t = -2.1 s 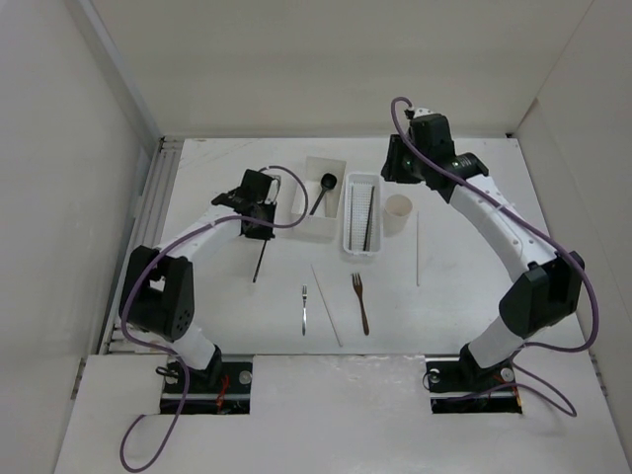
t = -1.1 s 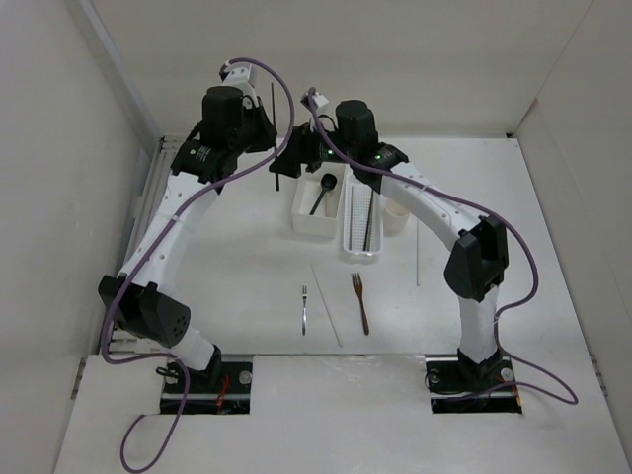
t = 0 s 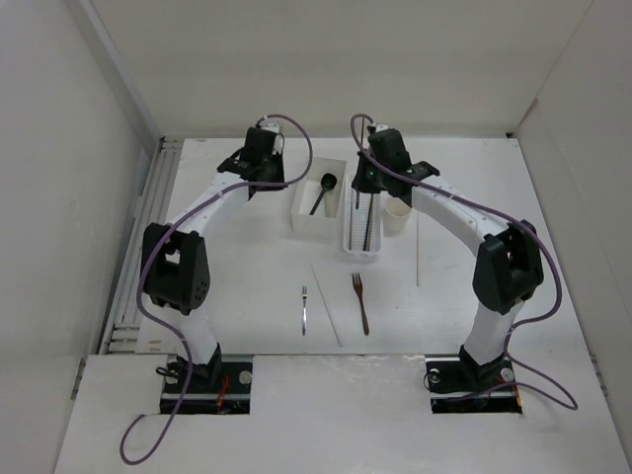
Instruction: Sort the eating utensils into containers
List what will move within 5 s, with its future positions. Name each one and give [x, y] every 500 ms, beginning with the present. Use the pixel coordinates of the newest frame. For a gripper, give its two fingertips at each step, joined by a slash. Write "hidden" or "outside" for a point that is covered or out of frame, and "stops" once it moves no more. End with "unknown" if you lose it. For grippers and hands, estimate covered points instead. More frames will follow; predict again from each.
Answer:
black chopstick: [360, 164] [367, 203] [367, 212] [372, 215] stops
white chopstick: [418, 249] [418, 249] [418, 249] [418, 249] [418, 249] [418, 249] [418, 249] [418, 249] [421, 240] [427, 207] [361, 188]
robot's left gripper: [281, 183]/[283, 183] [283, 205]/[285, 204] [291, 213]/[292, 213] [293, 220]/[294, 220] [290, 220]/[291, 220] [272, 200]/[288, 200] [230, 187]/[264, 179] [228, 194]/[261, 185] [226, 193]/[259, 185] [225, 196]/[258, 187] [225, 200]/[258, 191]
robot's right gripper: [354, 184]/[354, 184] [361, 212]/[361, 212] [362, 219]/[362, 219] [364, 226]/[364, 226] [363, 216]/[373, 217] [394, 166]/[403, 166] [413, 243]/[426, 245] [413, 249]/[421, 251] [422, 249]/[422, 249] [435, 192]/[435, 192] [361, 183]/[361, 183]

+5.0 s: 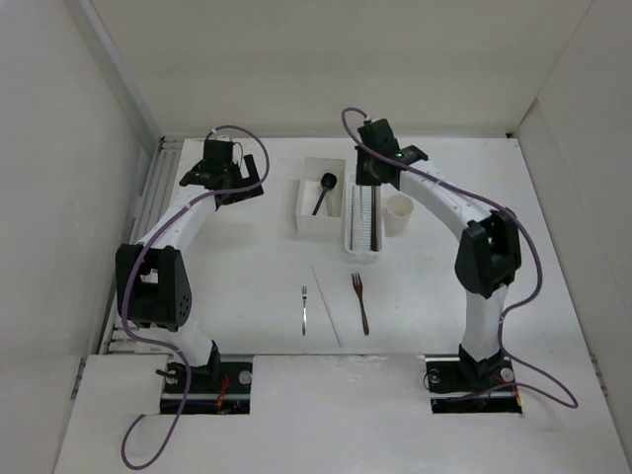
white chopstick: [361, 188] [358, 210] [356, 215] stops
brown wooden fork: [360, 303] [360, 303] [360, 303] [360, 303] [360, 303] [360, 303] [359, 302] [356, 223] [396, 186] [404, 180] [408, 195]
robot's left gripper: [225, 201]/[258, 191] [224, 198]/[257, 189] [224, 198]/[257, 189] [224, 199]/[256, 189] [217, 192]/[251, 182] stops
robot's right gripper: [362, 179]/[362, 179] [359, 211]/[359, 211] [358, 216]/[365, 216] [347, 201]/[362, 199] [346, 297]/[368, 288] [358, 307]/[365, 305] [357, 301]/[357, 301] [354, 222]/[354, 222] [402, 181]/[402, 181] [400, 178]/[400, 178] [398, 183]/[403, 183]

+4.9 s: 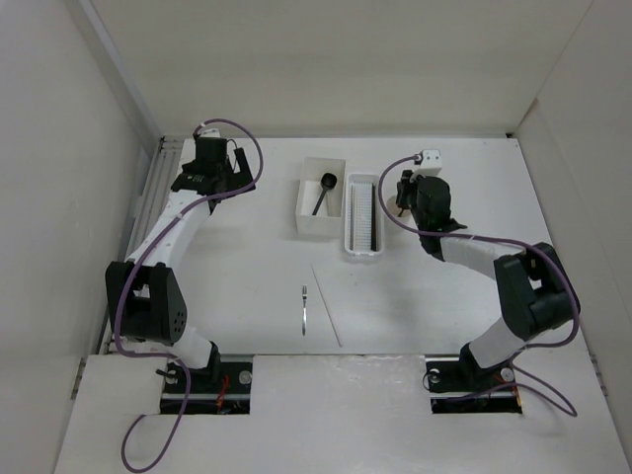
white chopstick: [326, 305] [326, 305] [326, 305] [326, 305] [326, 305] [329, 306] [341, 290] [359, 228] [363, 210] [361, 216] [360, 217]
robot's left gripper: [212, 194]/[247, 184] [216, 196]/[249, 186] [218, 200]/[252, 191] [213, 202]/[248, 192] [213, 204]/[247, 193] [211, 205]/[245, 194] [210, 206]/[244, 194] [209, 206]/[243, 194] [203, 209]/[237, 197] stops
robot's right gripper: [398, 182]/[403, 182] [354, 180]/[381, 169] [326, 293]/[344, 280] [326, 309]/[341, 299] [319, 304]/[325, 301] [327, 302]/[327, 302] [334, 286]/[334, 286] [363, 186]/[363, 186] [368, 204]/[368, 204] [361, 210]/[371, 210] [300, 247]/[322, 238]

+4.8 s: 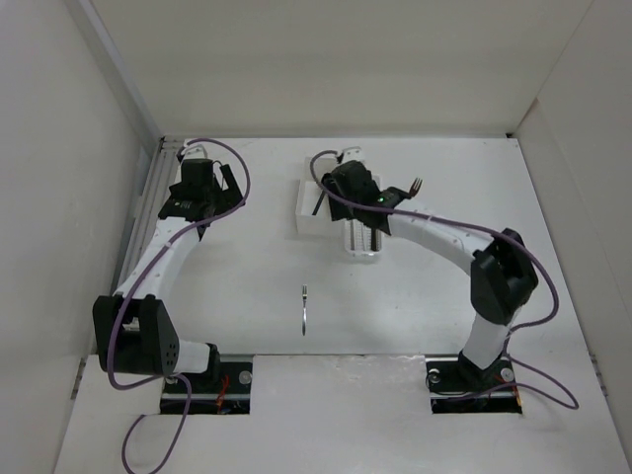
small metal fork: [304, 310] [304, 310] [304, 310] [304, 310] [301, 308] [300, 305] [307, 301] [314, 296] [322, 267] hidden hidden
robot's right gripper: [336, 208]/[357, 203] [300, 300]/[318, 290] [295, 315]/[309, 308] [295, 314]/[304, 311] [298, 312]/[299, 311] [302, 306]/[302, 306] [308, 301]/[308, 301] [316, 298]/[316, 298] [319, 274]/[319, 274] [389, 178]/[389, 178] [405, 184]/[405, 184]

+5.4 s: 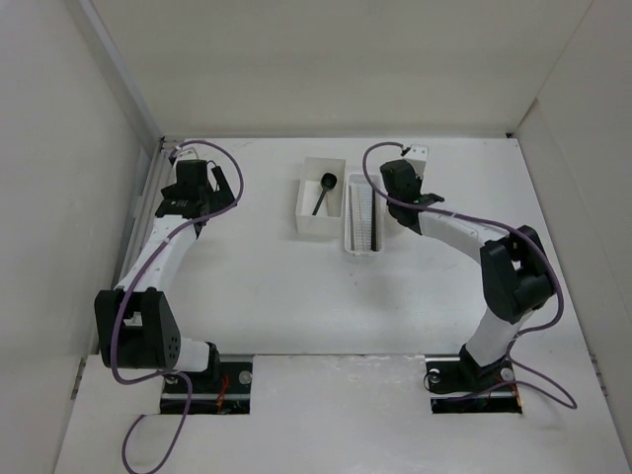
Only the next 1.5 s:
robot's left gripper: [193, 213]/[226, 200] [193, 213]/[226, 200] [162, 196]/[196, 180] [131, 188]/[166, 173]
robot's right gripper: [403, 193]/[403, 193] [400, 190]/[408, 192] [503, 128]/[529, 140] [511, 147]/[536, 161]

